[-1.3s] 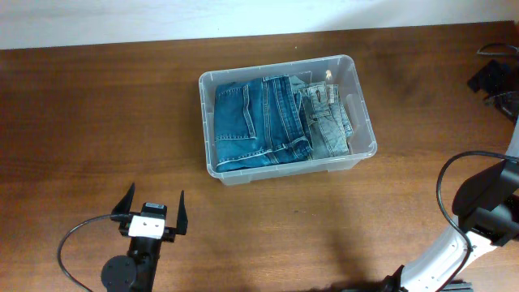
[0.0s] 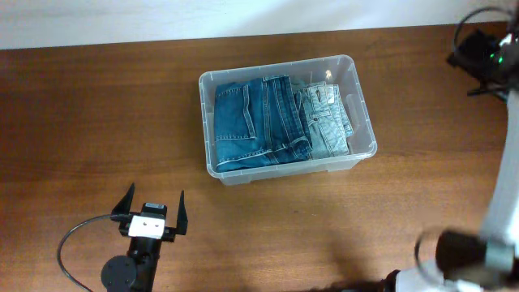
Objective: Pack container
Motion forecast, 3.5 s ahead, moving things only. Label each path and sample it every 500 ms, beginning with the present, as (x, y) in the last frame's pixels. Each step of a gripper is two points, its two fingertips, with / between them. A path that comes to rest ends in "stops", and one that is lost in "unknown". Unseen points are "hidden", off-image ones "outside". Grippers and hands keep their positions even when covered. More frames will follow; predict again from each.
robot's right gripper: (459, 53)/(502, 82) (451, 90)/(499, 119) (395, 140)/(437, 151) (362, 166)/(404, 162) (354, 177)/(396, 170) stops

